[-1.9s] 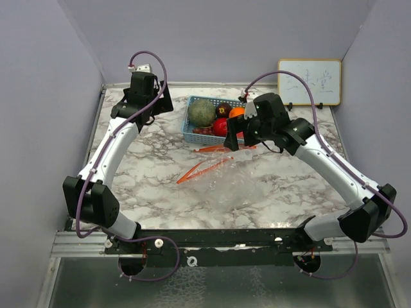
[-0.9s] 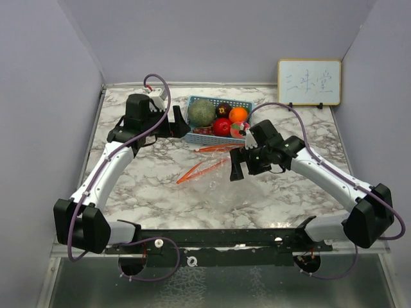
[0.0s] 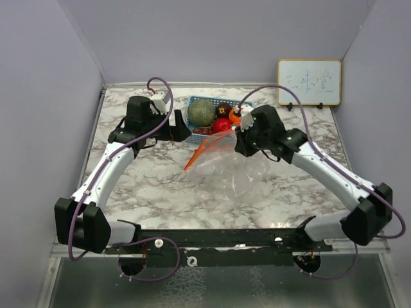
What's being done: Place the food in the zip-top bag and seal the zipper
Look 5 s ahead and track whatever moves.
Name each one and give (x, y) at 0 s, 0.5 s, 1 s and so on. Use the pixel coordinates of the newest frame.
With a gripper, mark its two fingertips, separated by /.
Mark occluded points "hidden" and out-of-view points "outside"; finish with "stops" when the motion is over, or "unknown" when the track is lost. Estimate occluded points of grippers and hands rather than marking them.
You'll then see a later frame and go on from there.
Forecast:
clear zip-top bag with orange zipper: (226, 165) (229, 163) (225, 159) (222, 154) (194, 123) (190, 114) (191, 114) (190, 114) (174, 110) (167, 136) (165, 134)
robot's left gripper: (174, 131)/(192, 133) (196, 116)/(203, 113) (200, 138)/(205, 137) (204, 146)/(204, 146) (182, 121)/(183, 121) (181, 112)/(181, 112) (181, 113)/(181, 113) (180, 112)/(180, 112) (149, 111)/(149, 111) (149, 139)/(149, 139) (156, 135)/(157, 135)
robot's right gripper: (235, 149)/(236, 149) (237, 145)/(238, 144) (232, 139)/(232, 138) (230, 133)/(230, 132) (233, 95)/(249, 85) (193, 99)/(208, 94) (186, 103)/(200, 98) (187, 96)/(204, 92) (198, 116)/(209, 112) (184, 128)/(202, 117) (207, 111)/(230, 103)

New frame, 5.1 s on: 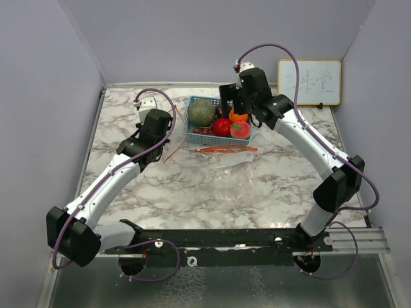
clear zip-top bag with orange zipper: (165, 133) (164, 133) (164, 133) (165, 133) (166, 133) (167, 133) (168, 133) (170, 135) (176, 133) (182, 134) (188, 139)
orange: (238, 116) (238, 116) hidden hidden (239, 119) (236, 114) (219, 91) (189, 111) (188, 125) (192, 135) (198, 142)
robot's left gripper: (158, 134)/(158, 134) (166, 135)/(166, 135) (168, 136)/(168, 136) (170, 136)/(170, 136) (172, 137)/(172, 137) (172, 137)/(172, 137) (173, 135)/(173, 135) (173, 131)/(173, 131) (175, 129)/(175, 129) (181, 132)/(182, 132) (189, 136)/(189, 136)
robot's right gripper: (220, 108)/(244, 103) (234, 129)/(256, 123) (231, 133)/(251, 126) (227, 128)/(247, 121) (229, 112)/(250, 109) (230, 122)/(245, 120) (210, 99)/(222, 94) (177, 119)/(181, 119) (181, 128)/(189, 128) (185, 131)/(198, 127) (190, 139)/(204, 133)

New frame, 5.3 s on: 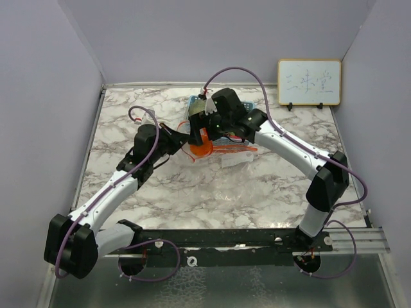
clear zip-top bag with orange zipper: (191, 142) (192, 145) (192, 148) (187, 148) (183, 148) (178, 148) (174, 148) stops
orange: (201, 146) (198, 149) (195, 152) (186, 155) (177, 159) (168, 162) (159, 166) stops
red apple: hidden hidden hidden hidden hidden hidden (222, 127) (222, 126) (210, 109) (192, 129) (169, 156)
robot's left gripper: (190, 136)/(190, 136) (188, 140)/(188, 140) (189, 139)/(189, 139) (190, 132)/(190, 132) (157, 130)/(157, 130) (164, 151)/(164, 151) (170, 145)/(170, 145) (172, 144)/(172, 144) (172, 143)/(172, 143) (173, 141)/(173, 141) (175, 140)/(175, 140)
robot's right gripper: (189, 142)/(207, 133) (193, 139)/(213, 131) (197, 148)/(215, 142) (201, 137)/(203, 136) (202, 126)/(207, 123) (203, 127)/(220, 119) (213, 129)/(233, 123) (214, 128)/(228, 125) (205, 109)/(218, 103) (182, 138)/(189, 133) (184, 130)/(199, 122)

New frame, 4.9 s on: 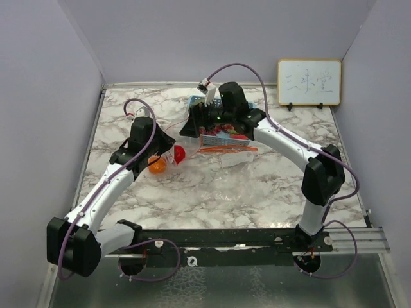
red apple: (177, 154) (160, 157) stops
peach with green leaf: (239, 133) (239, 133) (239, 133) (239, 133) (232, 125) (211, 119) (189, 138) (179, 150) stops
robot's right gripper: (180, 133)/(193, 125) (219, 120)/(241, 116) (229, 132)/(248, 126) (231, 136)/(245, 131) (229, 126)/(243, 122) (188, 115)/(196, 109) (179, 133)/(188, 129) (188, 120)/(206, 114) (210, 133)/(230, 129) (213, 129)/(231, 126) (224, 126)/(225, 126)

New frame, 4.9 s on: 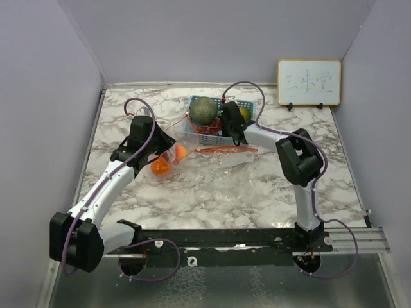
clear zip-top bag with white label: (224, 175) (224, 175) (224, 175) (224, 175) (224, 175) (224, 175) (222, 179) (218, 192) (216, 199) stops
blue plastic basket: (220, 121) (220, 121) (220, 121) (220, 121) (220, 121) (220, 121) (223, 122) (231, 126) (236, 128) stops
orange: (161, 167) (159, 166) (159, 166) (157, 166) (152, 164) (164, 167) (153, 165) (150, 165) stops
red apple: (163, 157) (163, 156) (163, 156) (163, 157) (162, 158) (168, 147) (165, 147) stops
peach with green leaf: (177, 153) (177, 153) (177, 153) (175, 156) (170, 160) (177, 155) (171, 158) (168, 161) stops
bunch of red grapes: (220, 124) (222, 116) (207, 101) (191, 122) (187, 147) (181, 131) (182, 141) (182, 147) (182, 151) stops
bunch of red grapes: (205, 130) (206, 132) (206, 132) (206, 132) (206, 132) (206, 132) (208, 131) (214, 131) (217, 131) stops
green melon: (204, 111) (203, 112) (203, 112) (203, 112) (203, 112) (203, 112) (209, 113) (226, 114) (236, 115) hidden (236, 116)
dark purple fruit: hidden (227, 126) (226, 126) (226, 126) (226, 126) (226, 126) (227, 128) (230, 134) (233, 137) stops
yellow-green citrus fruit: (243, 115) (242, 117) (241, 117) (241, 118) hidden (241, 118) hidden hidden (253, 141) stops
robot's left gripper: (175, 140)/(175, 140) (176, 140)/(176, 140) (178, 140)/(178, 140) (179, 140)/(179, 140) (179, 141)/(179, 141) (167, 129)/(167, 129) (168, 136)/(168, 136) stops
robot's right gripper: (225, 129)/(226, 129) (220, 107)/(221, 107) (206, 96)/(206, 95) (189, 119)/(189, 118) (188, 129)/(205, 121) (198, 122)/(215, 117) (197, 134)/(212, 130) (203, 136)/(209, 134) (201, 134)/(215, 129) (201, 113)/(215, 110) (208, 109)/(219, 106)

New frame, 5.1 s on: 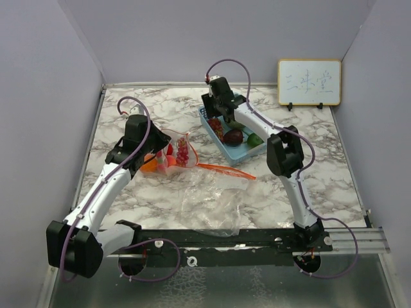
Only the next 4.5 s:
clear zip-top bag with orange zipper: (169, 153) (169, 151) (170, 150) (170, 150) (172, 148) (177, 145) stops
orange: (148, 163) (148, 163) (148, 163) (148, 163) (152, 161) (159, 155) (161, 151) (162, 148) stops
red apple: (164, 150) (164, 149) (164, 149) (164, 149) (168, 146) (176, 141) (180, 140) (183, 139) stops
peach with green leaf: (167, 163) (167, 162) (168, 162) (168, 162) (172, 159) (178, 155) (180, 153) stops
bunch of red grapes: (182, 151) (182, 149) (182, 147) (182, 147) (185, 144) (191, 141) (194, 144) (196, 146) stops
bunch of red grapes: (216, 129) (219, 130) (221, 131) (222, 128) (217, 115) (207, 107) (198, 116) (195, 129) (194, 139) (191, 142)
green melon: (236, 116) (239, 118) (241, 120) (243, 123) stops
dark purple fruit: (234, 137) (236, 138) (235, 142) (235, 147) stops
robot's left gripper: (170, 137)/(170, 137) (170, 134)/(170, 134) (170, 134)/(170, 133) (169, 133)/(169, 133) (171, 130)/(171, 129) (178, 123)/(178, 123) (183, 125)/(183, 125) stops
robot's right gripper: (208, 114)/(218, 110) (208, 121)/(218, 116) (212, 123)/(221, 119) (219, 120)/(220, 119) (219, 92)/(220, 91) (199, 103)/(200, 102) (190, 108)/(191, 108) (183, 123)/(184, 123) (185, 128)/(194, 125) (195, 124)/(207, 125)

